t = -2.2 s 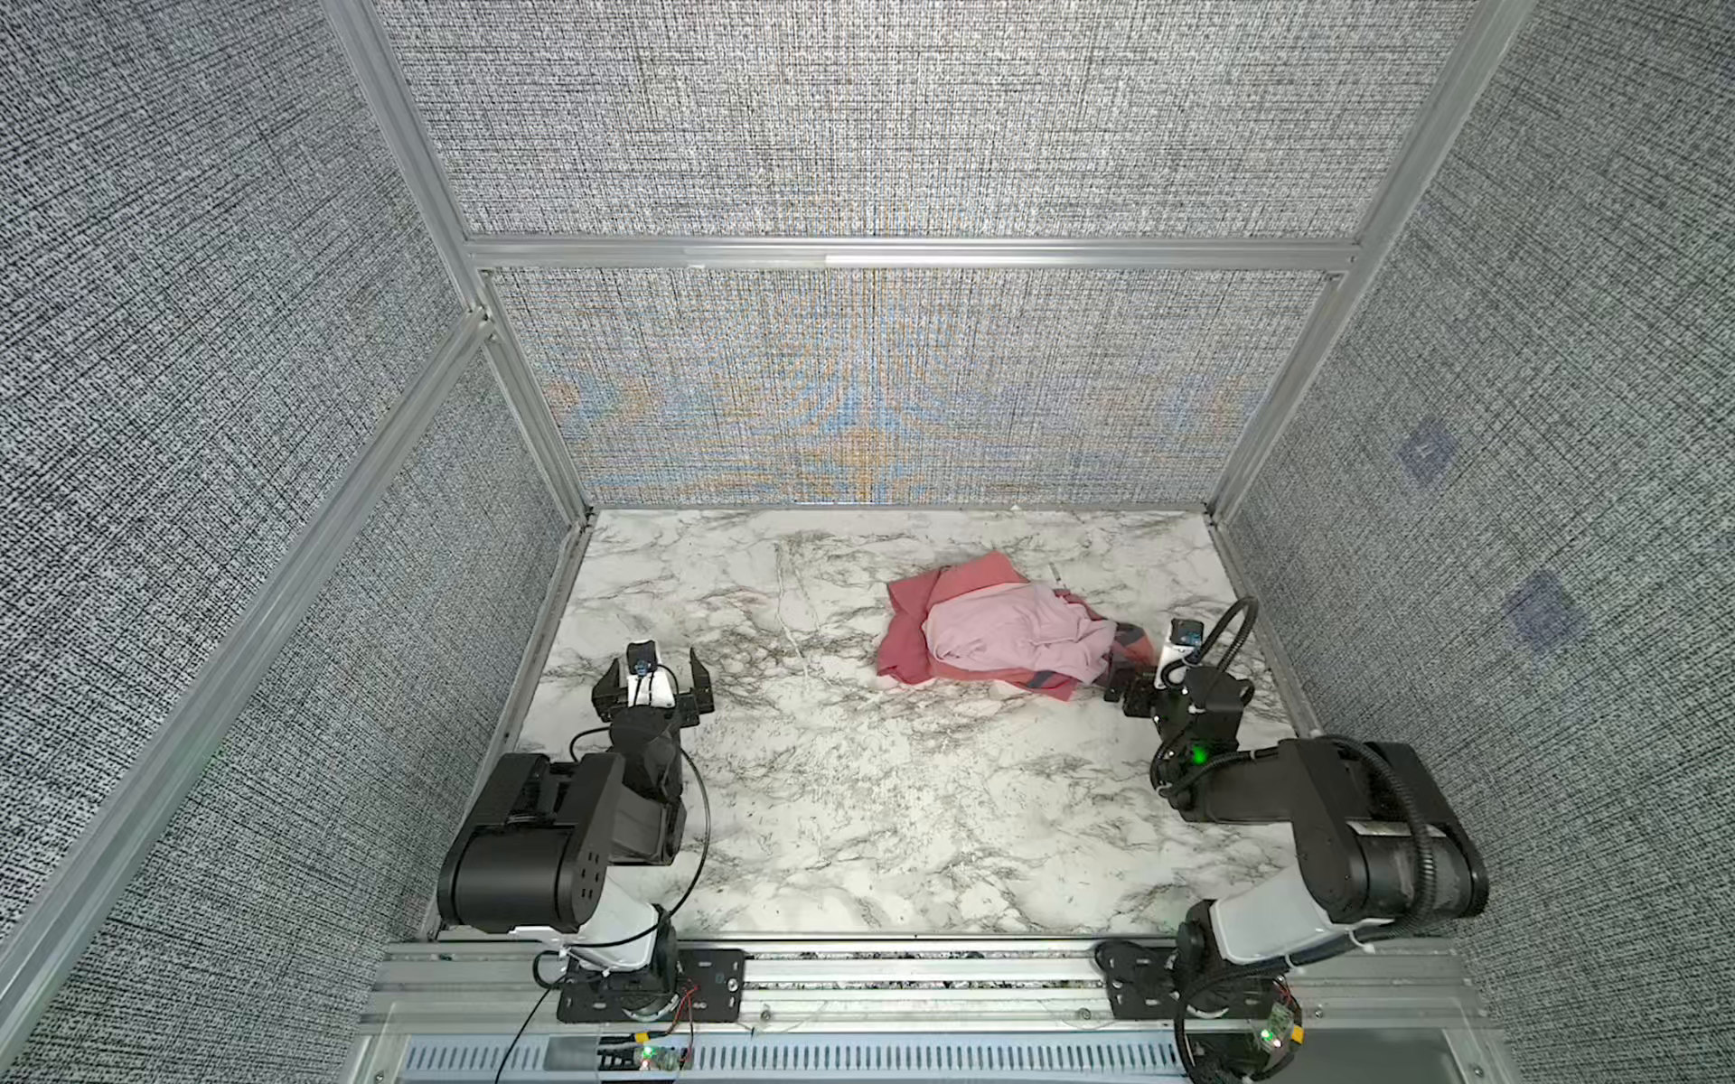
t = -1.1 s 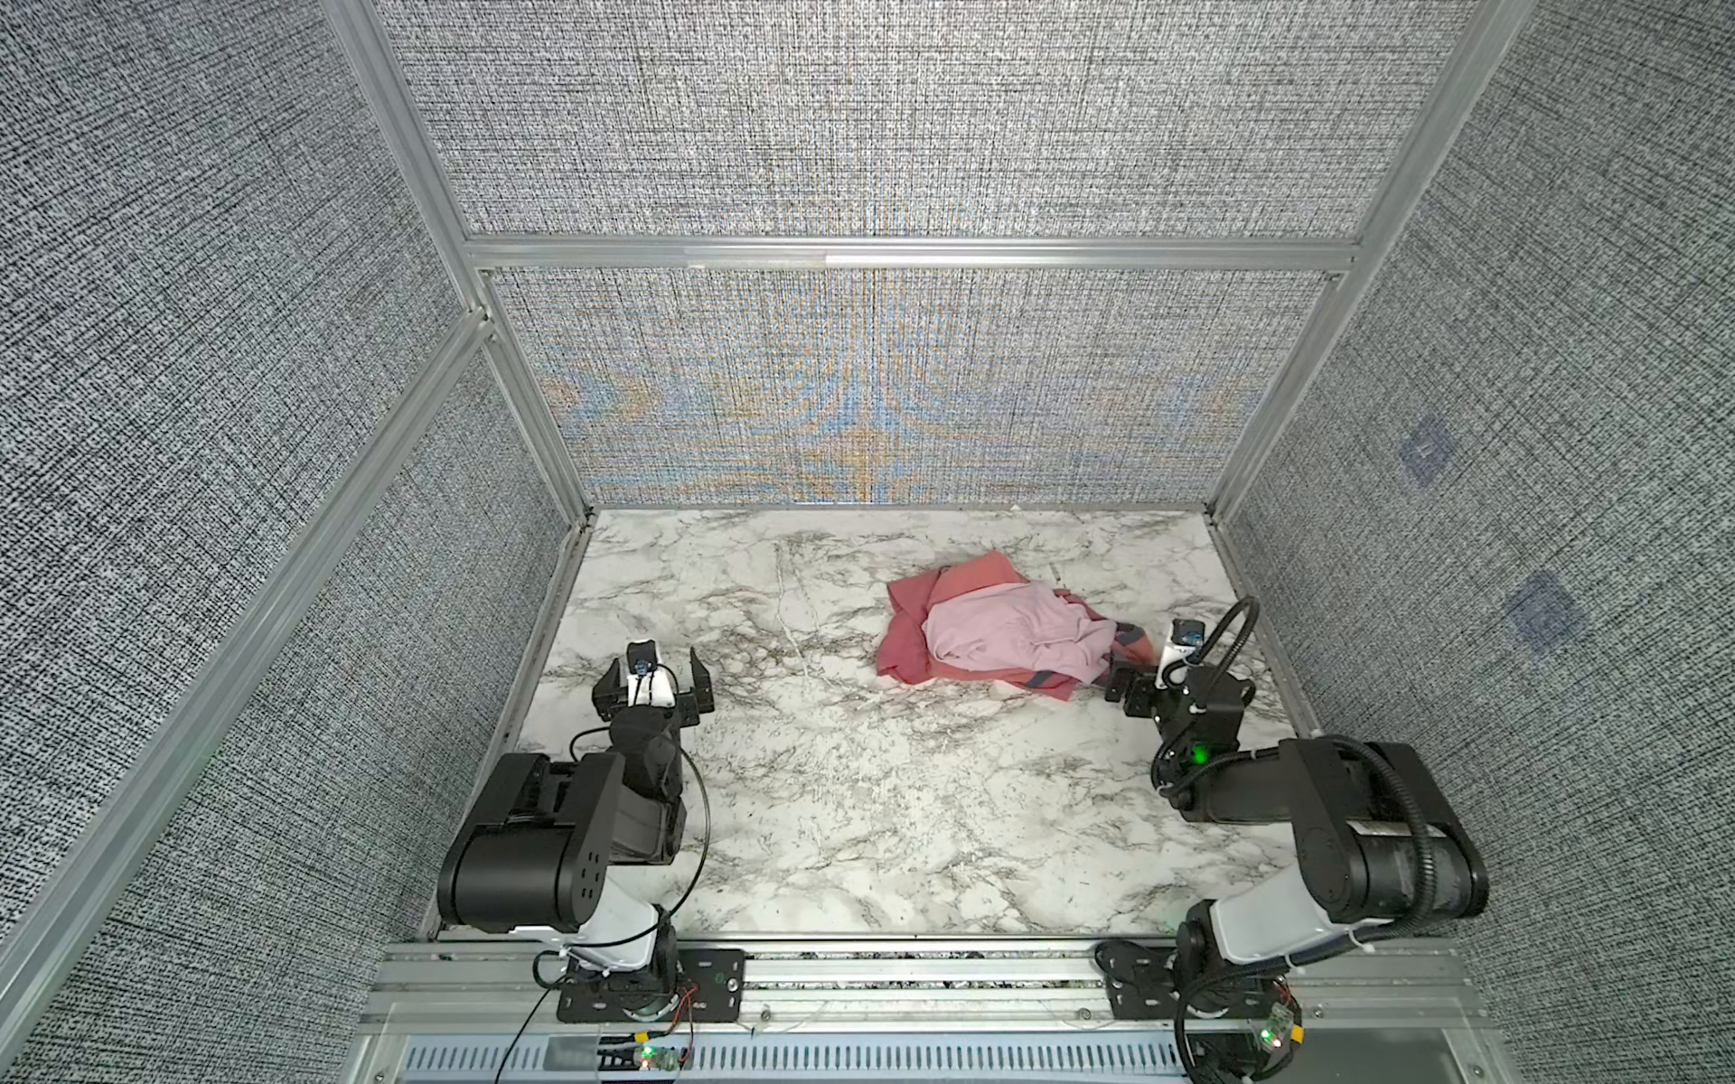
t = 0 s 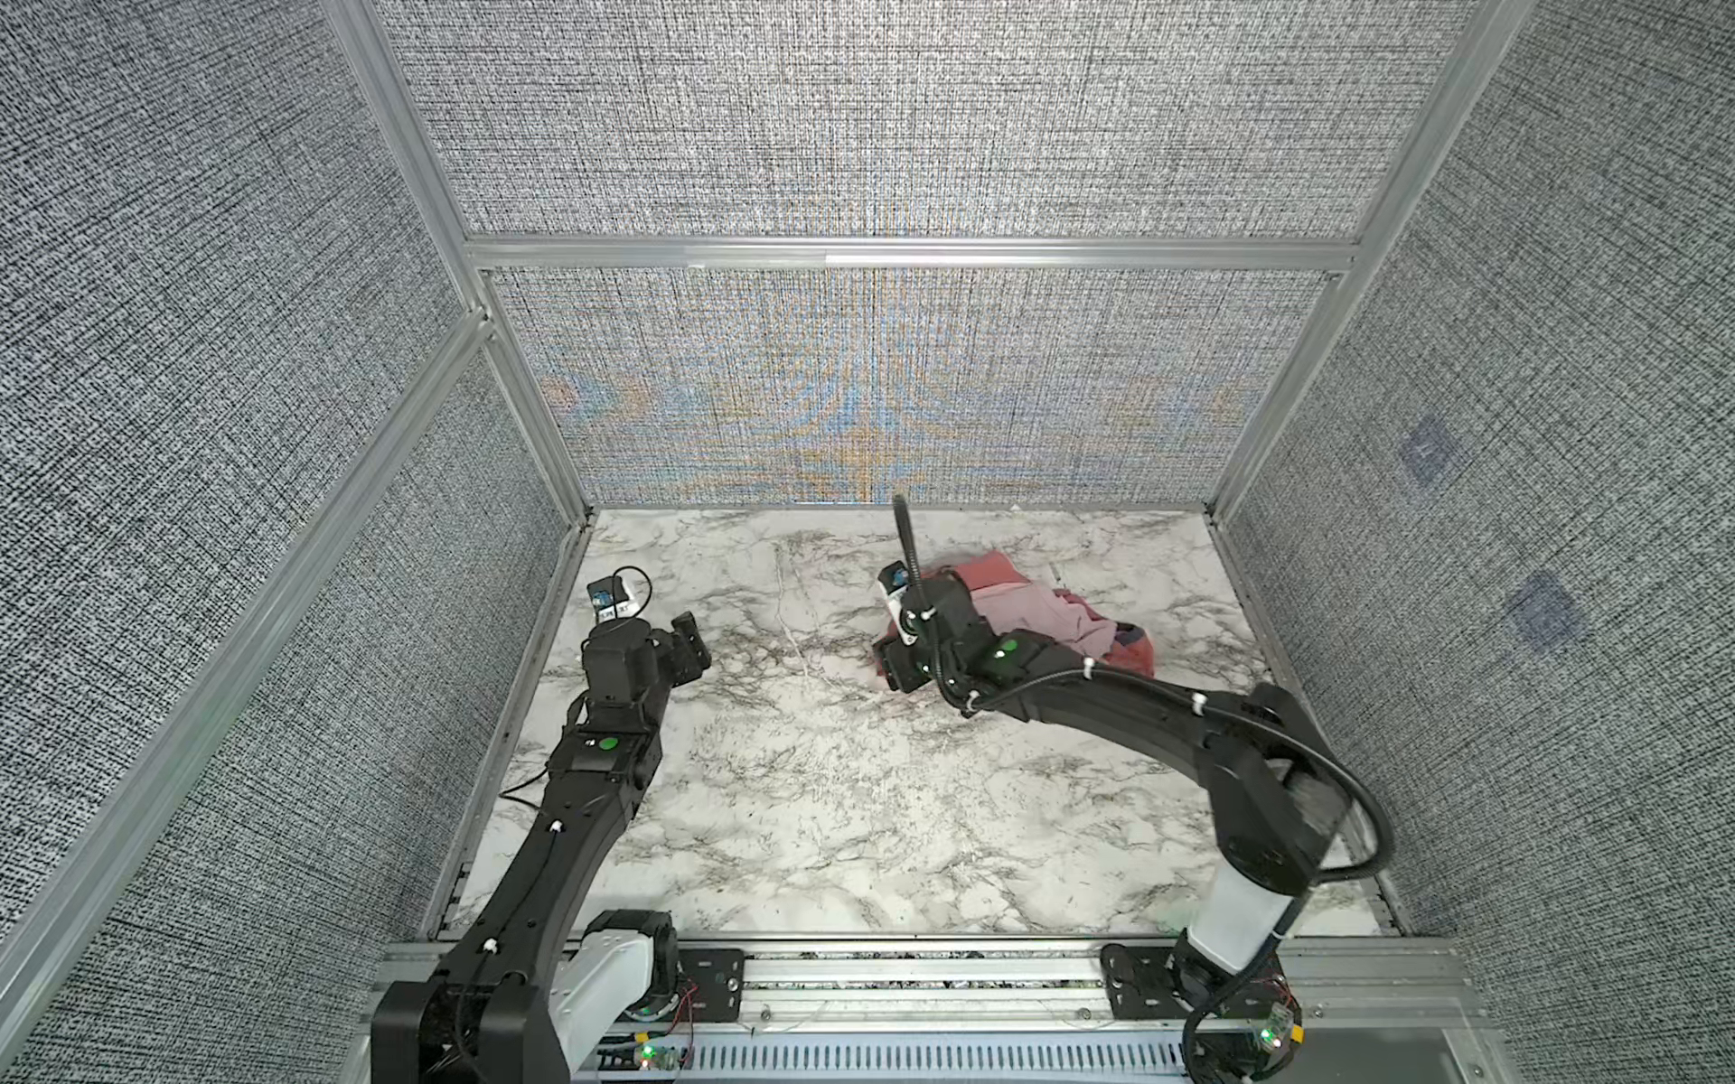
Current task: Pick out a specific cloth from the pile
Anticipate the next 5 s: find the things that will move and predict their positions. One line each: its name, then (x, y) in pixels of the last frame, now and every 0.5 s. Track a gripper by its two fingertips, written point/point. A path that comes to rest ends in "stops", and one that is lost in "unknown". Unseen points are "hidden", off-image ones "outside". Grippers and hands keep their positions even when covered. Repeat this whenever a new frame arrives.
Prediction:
plain dark pink cloth: (938, 626) (938, 626) (938, 626) (938, 625) (944, 621) (971, 601) (1022, 565) (1048, 541) (1019, 522) (980, 525) (898, 611)
pale pink cloth: (1019, 631) (1019, 631) (1019, 631) (1019, 631) (1022, 631) (1045, 627) (1091, 623) (1139, 633) (1164, 653) stops
red garment with dark trim: (1036, 631) (1036, 631) (1036, 631) (1036, 631) (1037, 631) (1053, 632) (1087, 631) stops
left gripper: (632, 621)/(689, 612) (632, 629)/(689, 621) (634, 629)/(694, 621) (634, 629)/(694, 621) (634, 627)/(694, 619) (635, 621)/(696, 613) (636, 615)/(699, 607) (634, 610)/(697, 602) (628, 603)/(693, 594) (603, 588)/(676, 576) (565, 586)/(645, 572)
right gripper: (881, 653)/(916, 631) (851, 680)/(881, 653) (869, 680)/(889, 656) (877, 679)/(886, 667) (889, 664)/(895, 656) (955, 594)/(961, 586) (1050, 495)/(1055, 487) (1084, 402)/(1090, 394) (1069, 335)/(1074, 327) (1009, 344)/(1015, 336) (903, 411)/(908, 403)

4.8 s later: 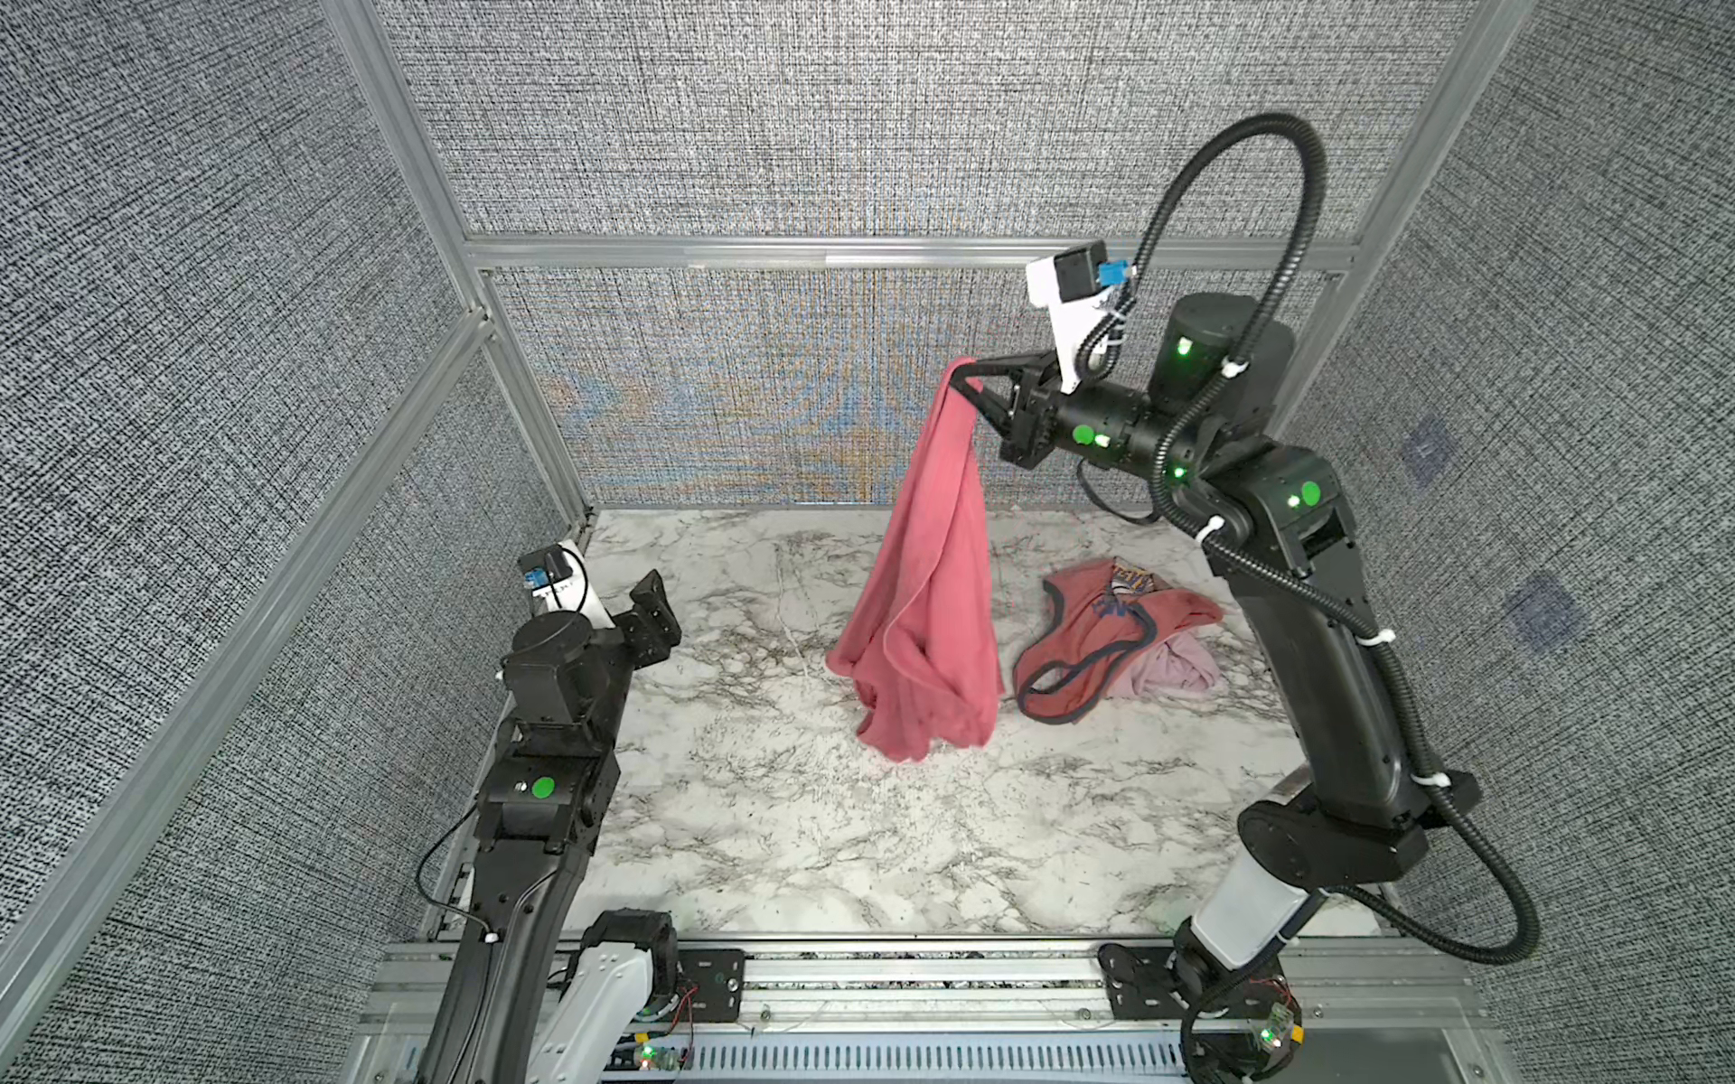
plain dark pink cloth: (924, 599) (846, 635) (779, 673) (754, 715) (737, 726) (746, 718) (746, 718) (746, 718) (761, 715) (824, 707) (862, 676)
left gripper: (577, 583)/(656, 569) (541, 593)/(623, 577) (510, 602)/(594, 582) (499, 602)/(583, 580) (569, 593)/(645, 580) (759, 659)/(802, 653) (838, 688)/(876, 696) (855, 706)/(881, 712) (876, 708)/(890, 712) (930, 661)/(938, 664) (922, 587)/(930, 590)
right gripper: (951, 377)/(957, 369) (805, 479)/(811, 471) (673, 588)/(678, 580) (594, 724)/(599, 715) (697, 691)/(724, 664) (927, 618)/(951, 604) (984, 607)/(1003, 599) (990, 609)/(1009, 601) (997, 608)/(1016, 600) stops

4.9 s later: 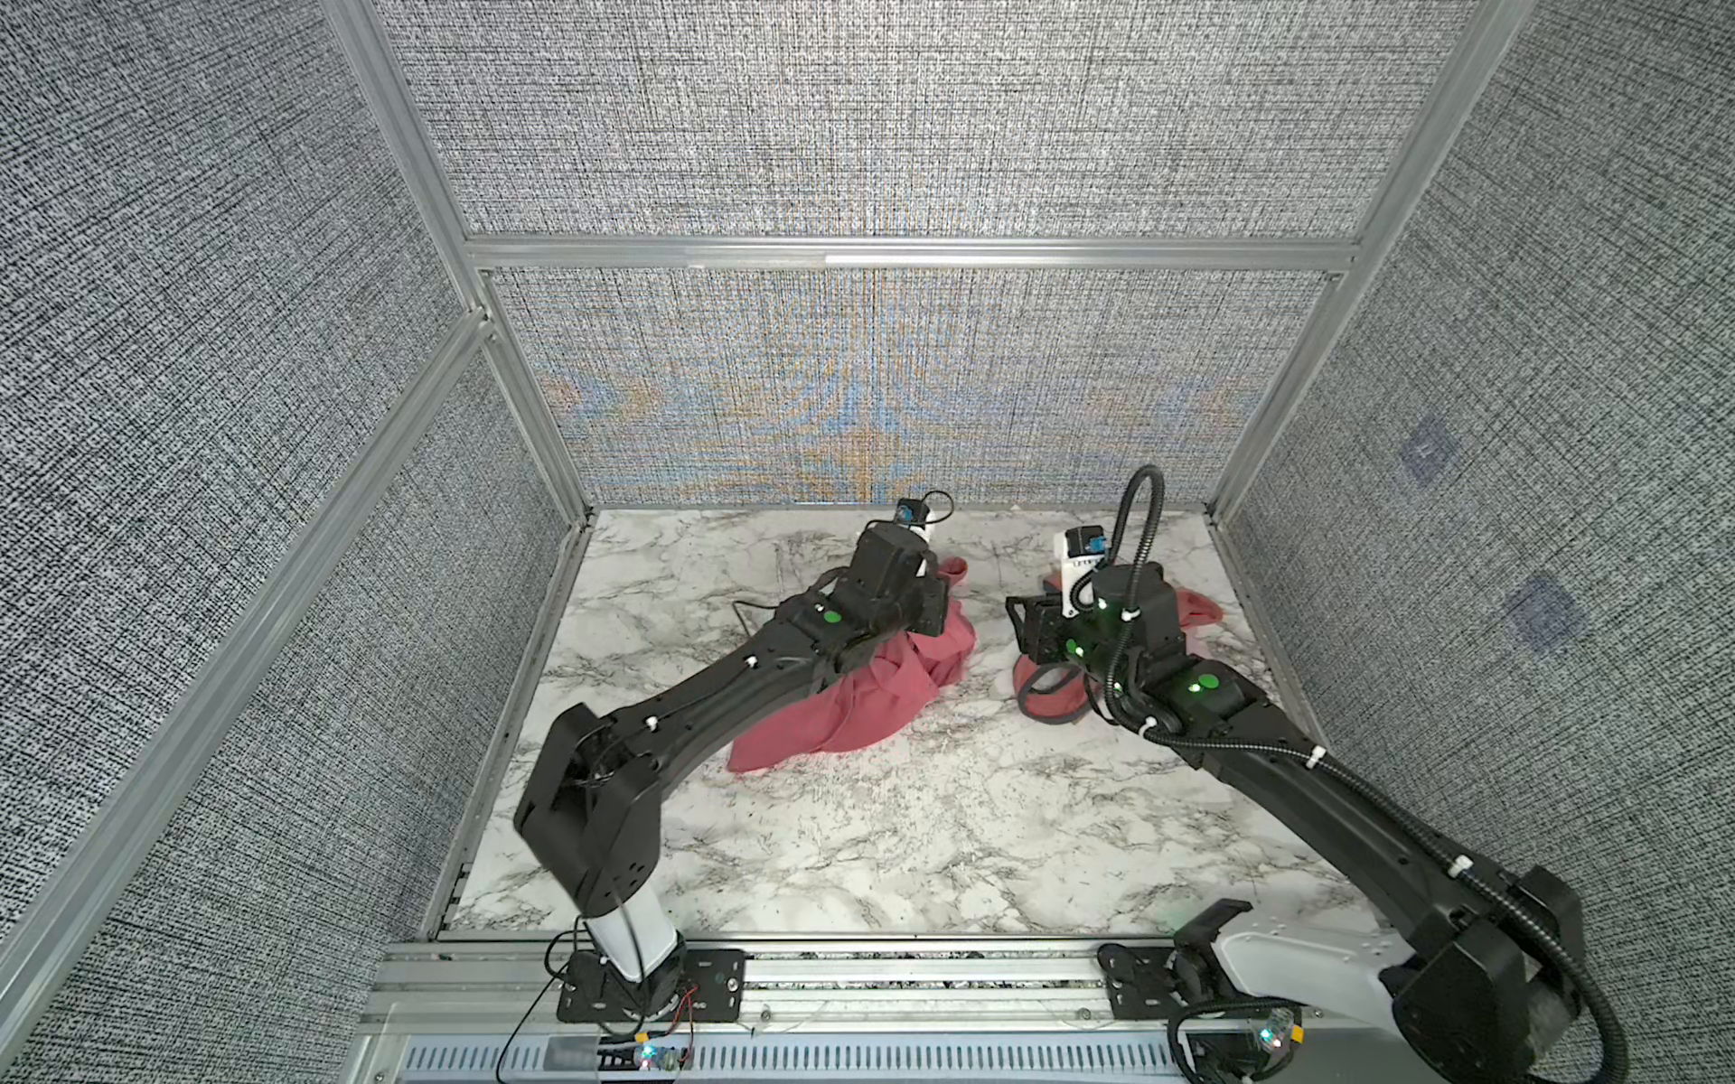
plain dark pink cloth: (867, 677) (830, 667) (813, 694) stops
left gripper: (938, 585)/(946, 588) (819, 599)/(827, 602) (755, 678)/(782, 678) (735, 726)/(764, 729) (740, 767)/(762, 772) (724, 726)/(759, 732) (824, 686)/(862, 691) (853, 686)/(885, 691) (876, 692)/(887, 695) (874, 674)/(885, 677) (812, 668)/(823, 671)

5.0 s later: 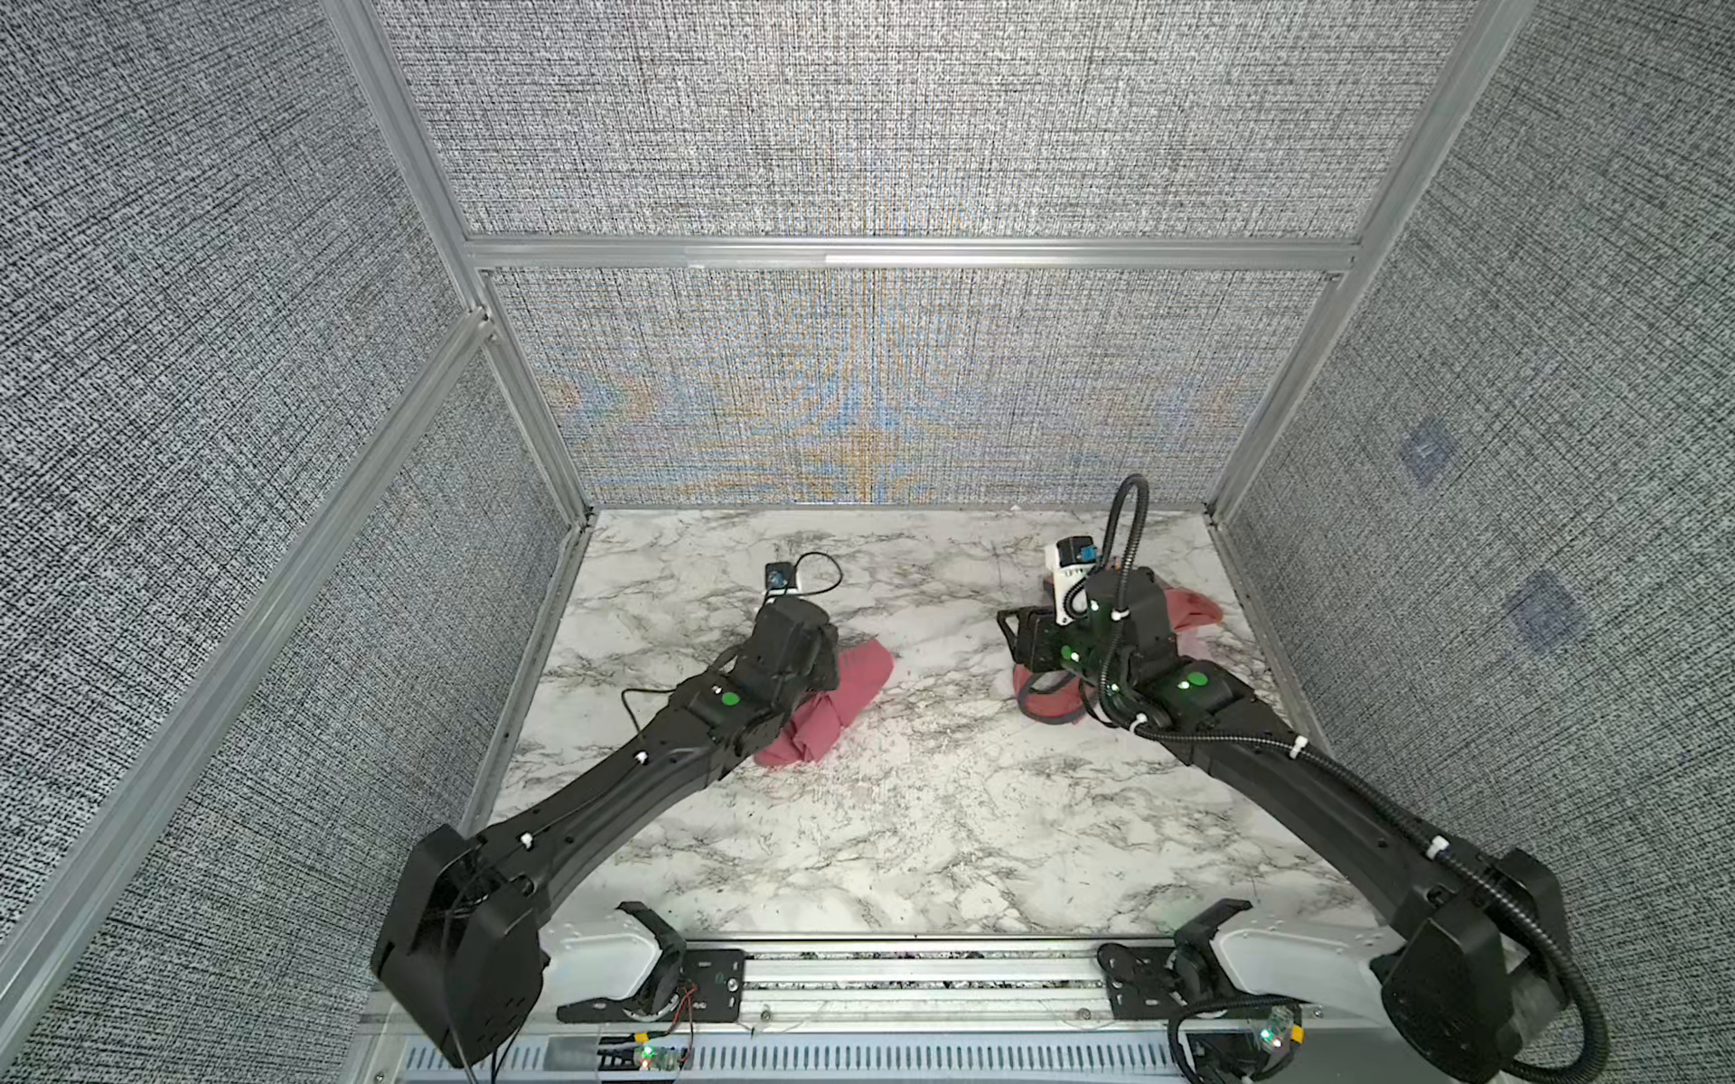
plain dark pink cloth: (816, 702) (806, 710) (804, 710) (803, 710) (808, 710) (808, 710) (808, 710) (808, 710) (812, 718) (793, 698) (733, 673)
left gripper: (816, 664)/(827, 667) (752, 725)/(763, 728) (750, 729)/(761, 732) (749, 725)/(762, 727) (733, 698)/(764, 693) (769, 689)/(807, 690) (781, 695)/(816, 697) (779, 700)/(813, 705) (800, 730)/(818, 733) (790, 710)/(803, 711) (732, 676)/(747, 673)

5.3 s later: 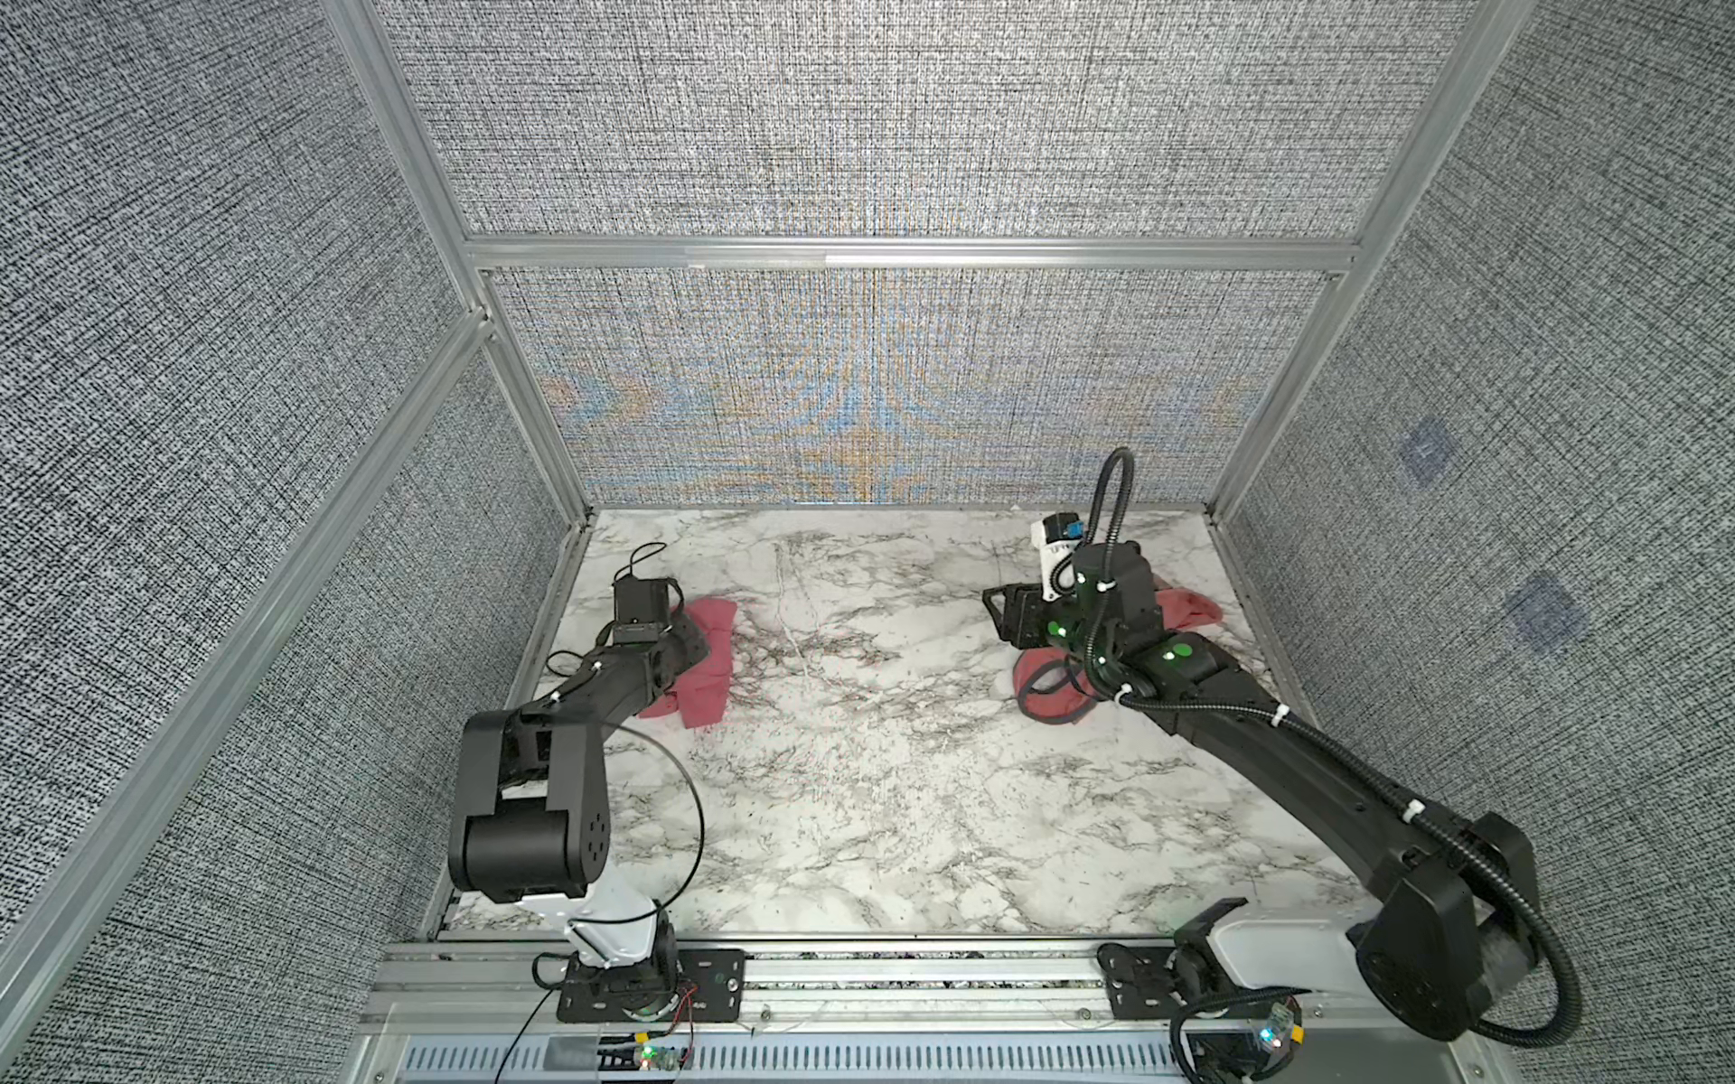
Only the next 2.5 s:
left gripper: (680, 659)/(697, 653) (642, 627)/(682, 616) (620, 636)/(672, 628) (615, 669)/(671, 663) (620, 664)/(688, 656) (626, 650)/(704, 645)
right gripper: (981, 593)/(1000, 585) (1001, 597)/(1021, 589) (1098, 643)/(1130, 636) (1134, 678)/(1178, 678) (1122, 661)/(1179, 665) (1116, 653)/(1177, 659)

